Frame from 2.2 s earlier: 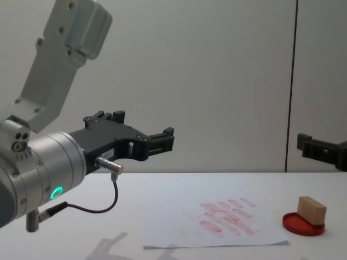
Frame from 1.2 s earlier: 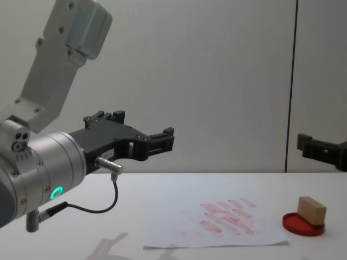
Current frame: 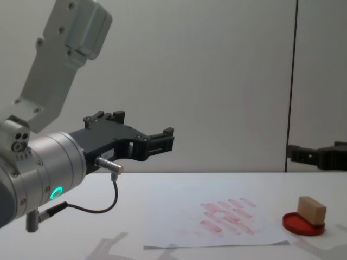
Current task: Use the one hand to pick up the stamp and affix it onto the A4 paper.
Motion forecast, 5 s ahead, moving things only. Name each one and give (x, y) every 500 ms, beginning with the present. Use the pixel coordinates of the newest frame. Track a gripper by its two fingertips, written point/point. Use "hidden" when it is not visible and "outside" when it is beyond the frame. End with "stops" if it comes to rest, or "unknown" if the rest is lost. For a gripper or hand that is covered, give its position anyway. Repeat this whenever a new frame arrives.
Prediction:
wooden stamp: (311, 211) (311, 211) (311, 211) (311, 211) (312, 213) (312, 216) (308, 212) (302, 206) (280, 157) (245, 166) (226, 201)
round red ink pad: (304, 224) (304, 224) (304, 224) (304, 224) (304, 225) (305, 226) (301, 223) (296, 218) (294, 221) stops
right gripper: (291, 152)/(339, 149) (288, 167)/(335, 165) (285, 184)/(333, 182) (289, 199)/(327, 197) (295, 207)/(320, 205) (301, 211)/(316, 209) (298, 207)/(311, 206) (292, 202)/(306, 200) (271, 153)/(285, 151) (235, 165)/(250, 161) (217, 199)/(232, 195)

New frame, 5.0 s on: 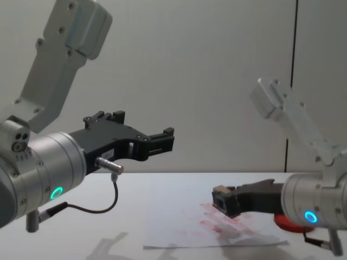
wooden stamp: (226, 201) (228, 215) (229, 225) (230, 228) (230, 226) (233, 207) (251, 166) (289, 151) (320, 175) (309, 194) (307, 204)
right gripper: (217, 199)/(232, 195) (218, 212)/(233, 208) (219, 222)/(234, 217) (219, 228)/(235, 224) (220, 230)/(236, 226) (223, 211)/(238, 207) (241, 169)/(256, 166) (279, 154)/(293, 152) (310, 179)/(324, 177) (301, 196)/(318, 193) (293, 189)/(328, 183)

